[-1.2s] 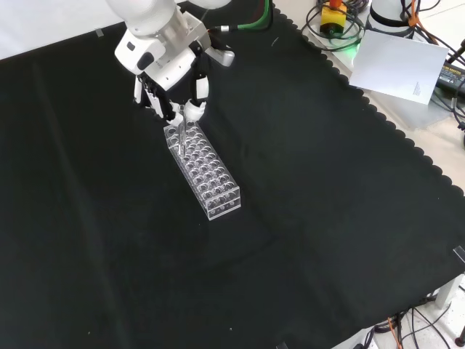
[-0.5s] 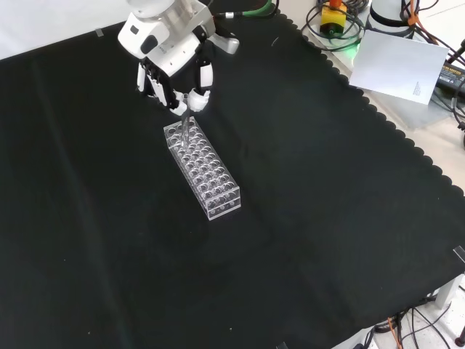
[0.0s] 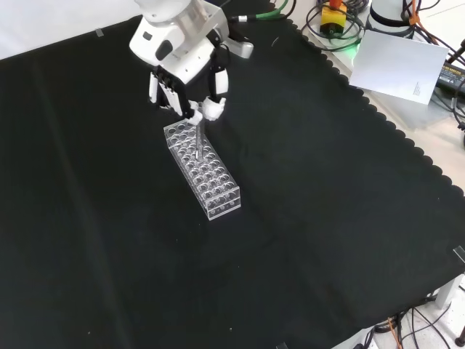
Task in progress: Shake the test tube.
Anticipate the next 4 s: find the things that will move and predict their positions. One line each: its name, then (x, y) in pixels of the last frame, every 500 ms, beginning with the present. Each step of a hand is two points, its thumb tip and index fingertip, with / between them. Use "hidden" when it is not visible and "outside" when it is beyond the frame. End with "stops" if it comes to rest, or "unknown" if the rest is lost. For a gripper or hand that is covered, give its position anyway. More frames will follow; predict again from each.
clear glass test tube: (200, 132) (191, 112) (182, 92) (182, 95) (189, 113) (196, 131) (180, 112) (170, 98) (176, 111)
white robot hand: (206, 111)/(196, 119) (197, 92)/(187, 100) (188, 74)/(177, 80) (189, 77)/(178, 84) (195, 94)/(185, 102) (202, 111)/(192, 120) (187, 94)/(176, 101) (176, 81)/(165, 87) (182, 93)/(172, 100)

